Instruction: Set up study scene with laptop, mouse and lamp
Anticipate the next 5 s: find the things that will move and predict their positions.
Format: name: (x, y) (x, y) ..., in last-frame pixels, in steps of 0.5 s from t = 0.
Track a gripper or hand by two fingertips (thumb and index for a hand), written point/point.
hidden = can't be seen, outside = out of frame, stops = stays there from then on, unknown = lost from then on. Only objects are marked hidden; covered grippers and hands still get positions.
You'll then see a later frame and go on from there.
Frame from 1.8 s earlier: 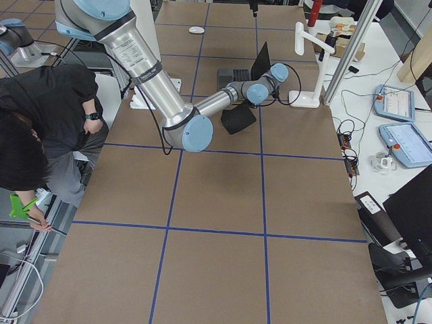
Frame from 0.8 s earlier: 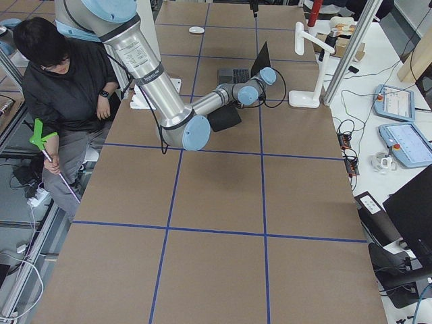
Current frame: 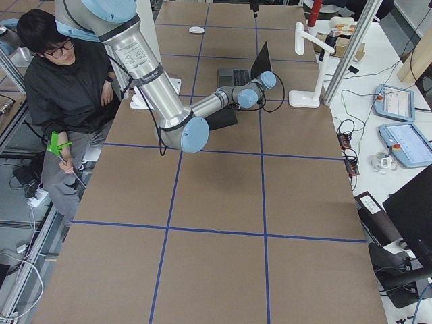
hand on the left: (71, 165)/(72, 172) (75, 168)/(76, 175) (74, 168)/(76, 174) (78, 168)/(78, 174) (81, 169)/(80, 175) stops
robot's left gripper: (252, 8)/(255, 15) (252, 8)/(255, 15) (252, 8)/(255, 16) (252, 9)/(255, 16) (252, 9)/(255, 16) (252, 9)/(255, 16) (252, 9)/(255, 16) (251, 8)/(252, 16) (245, 2)/(244, 11) (231, 4)/(230, 11) (224, 9)/(224, 16)
robot's right gripper: (228, 105)/(228, 105) (231, 107)/(231, 107) (232, 106)/(232, 106) (233, 106)/(233, 106) (234, 101)/(235, 110) (239, 98)/(241, 113) (247, 98)/(249, 113) (267, 108)/(268, 124) (279, 130)/(280, 147) (282, 146)/(286, 164) (278, 154)/(281, 172)

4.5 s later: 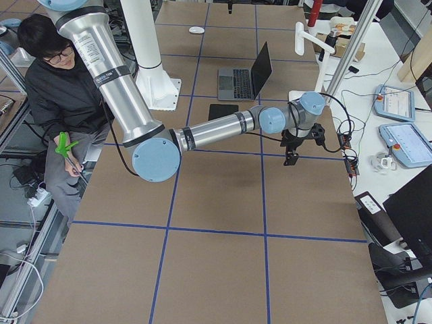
robot's left gripper: (230, 4)/(230, 12) (223, 10)/(223, 16) (218, 18)/(219, 23) (211, 21)/(212, 27) (206, 22)/(206, 27) (202, 23)/(202, 29) (198, 24)/(197, 30) stops
robot's right gripper: (282, 147)/(286, 164) (278, 154)/(281, 172) stops

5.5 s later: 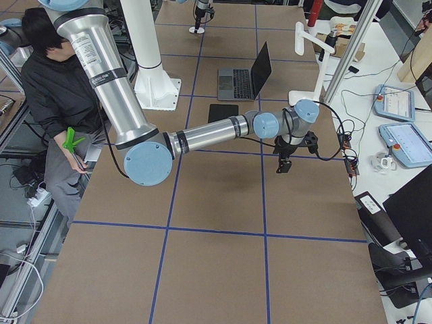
white computer mouse: (196, 30) (197, 30) (198, 31) (203, 37) (209, 42) (213, 50) (216, 58) (218, 68) (221, 77) (223, 87) (225, 97)
green-handled reacher stick: (83, 169) (83, 169) (84, 169) (84, 169) (84, 169) (84, 169) (83, 170) (82, 171) (81, 171) (80, 173) (76, 178)
robot's left gripper: (195, 26)/(194, 31) (195, 27)/(194, 31) (196, 28)/(195, 31) (199, 30)/(198, 34) (206, 38)/(206, 41) (213, 47)/(214, 51) (213, 55)/(215, 59) (213, 64)/(214, 69) (219, 75)/(220, 81) (220, 82)/(222, 88) (224, 94)/(225, 100)

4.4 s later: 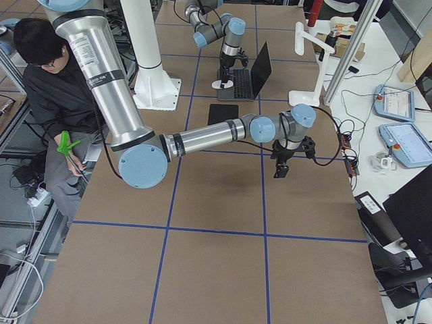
white computer mouse: (222, 84) (225, 95) (225, 101) (225, 107) (225, 111) stops
green-handled reacher stick: (80, 172) (78, 176) (64, 191) (48, 208) (44, 219) (56, 224) (52, 219) (32, 206) (27, 181) (32, 147) (38, 134)
hand on the left: (84, 168)/(82, 175) (81, 169)/(85, 175) (78, 172)/(79, 179) (74, 176)/(72, 182) (73, 179)/(69, 186) (77, 183)/(72, 191) (76, 183)/(71, 191) (71, 180)/(65, 187) (69, 176)/(63, 183) (68, 171)/(63, 178) outside
robot's left gripper: (220, 81)/(221, 86) (223, 92)/(224, 98) (225, 101)/(226, 107) (224, 105)/(224, 110) (223, 107)/(223, 113) (223, 104)/(224, 113) (224, 101)/(225, 109) (230, 84)/(231, 91) (234, 60)/(235, 67) (240, 34)/(239, 41) (250, 9)/(249, 16)
robot's right gripper: (273, 159)/(276, 177) (273, 160)/(276, 177) (273, 159)/(276, 176) (273, 159)/(276, 176) (273, 159)/(276, 176) (273, 158)/(276, 176) (273, 158)/(277, 176) (275, 162)/(278, 180) (273, 168)/(275, 186) (274, 167)/(276, 185) (273, 175)/(275, 194)

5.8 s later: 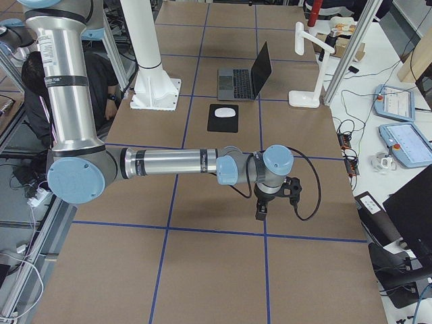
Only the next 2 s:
green-handled reacher stick: (47, 115) hidden hidden hidden (20, 217)
robot's right gripper: (260, 194)/(258, 216) (253, 208)/(248, 231) (251, 210)/(244, 233) stops

